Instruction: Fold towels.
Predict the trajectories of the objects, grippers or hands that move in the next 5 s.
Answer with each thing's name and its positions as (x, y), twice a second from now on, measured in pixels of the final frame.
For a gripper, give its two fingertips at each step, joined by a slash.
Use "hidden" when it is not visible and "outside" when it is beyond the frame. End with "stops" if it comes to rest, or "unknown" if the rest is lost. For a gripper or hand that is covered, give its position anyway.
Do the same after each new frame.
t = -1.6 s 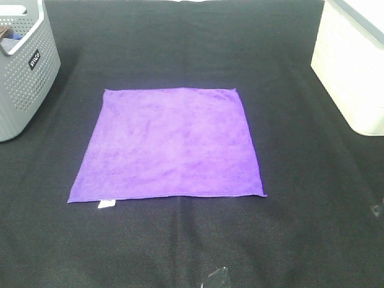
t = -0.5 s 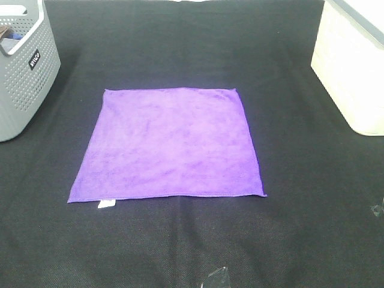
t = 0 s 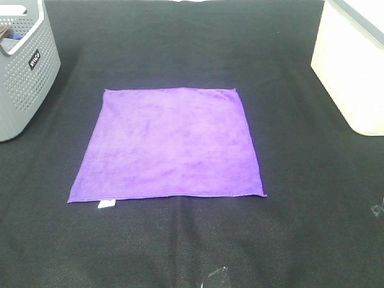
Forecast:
left gripper: outside outside outside outside outside outside outside (76, 163)/(47, 182) (77, 172)/(52, 188) (80, 173)/(55, 189) (98, 175)/(72, 190)
right gripper: outside outside outside outside outside (287, 106)/(327, 140) (277, 116)/(313, 150) (262, 131)/(293, 163) (264, 151)/(296, 176) (261, 162)/(293, 186) (243, 168)/(274, 186)

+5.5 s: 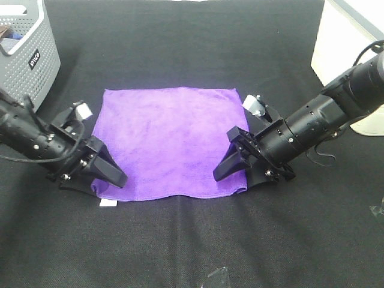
purple towel: (171, 144) (174, 143) (170, 142) (168, 130) (167, 115) stops
left gripper: (124, 181)/(98, 193) (113, 193)/(109, 197) (104, 184)/(101, 188) (99, 140)/(96, 144) (112, 93)/(109, 97) (121, 90)/(118, 93) (121, 97)/(118, 100) (110, 95)/(92, 103) (102, 96)/(71, 107) (114, 108)/(82, 119) (117, 104)/(85, 117)
right gripper: (215, 177)/(246, 185) (229, 188)/(233, 191) (228, 176)/(233, 179) (227, 132)/(232, 134) (221, 91)/(226, 92) (215, 93)/(222, 96) (209, 94)/(229, 100) (224, 70)/(250, 74) (238, 49)/(271, 52) (242, 48)/(277, 54) (242, 49)/(277, 55)

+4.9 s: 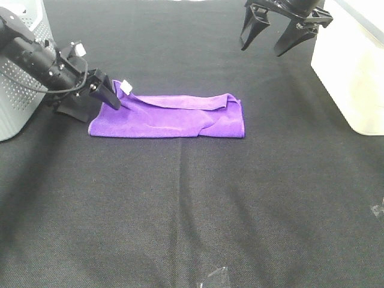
purple towel: (167, 115) (167, 115) (168, 116) (171, 116) (176, 116) (183, 115) (193, 113) (209, 113) (214, 110) (223, 113) (224, 113)
left gripper: (118, 106)/(86, 119) (118, 104)/(86, 117) (130, 110)/(97, 117) (139, 115)/(111, 117) (140, 119)/(124, 119) (150, 112)/(141, 113) (169, 93)/(163, 98) (212, 107)/(208, 110) (254, 88)/(249, 74) (282, 61)/(278, 62) (228, 54)/(222, 58)
right gripper: (242, 49)/(277, 55) (242, 49)/(277, 55) (242, 49)/(277, 55) (242, 49)/(277, 55) (242, 49)/(277, 55) (244, 43)/(279, 48) (247, 29)/(283, 35) (247, 17)/(284, 24) (249, 3)/(286, 12) (252, 0)/(288, 7) outside

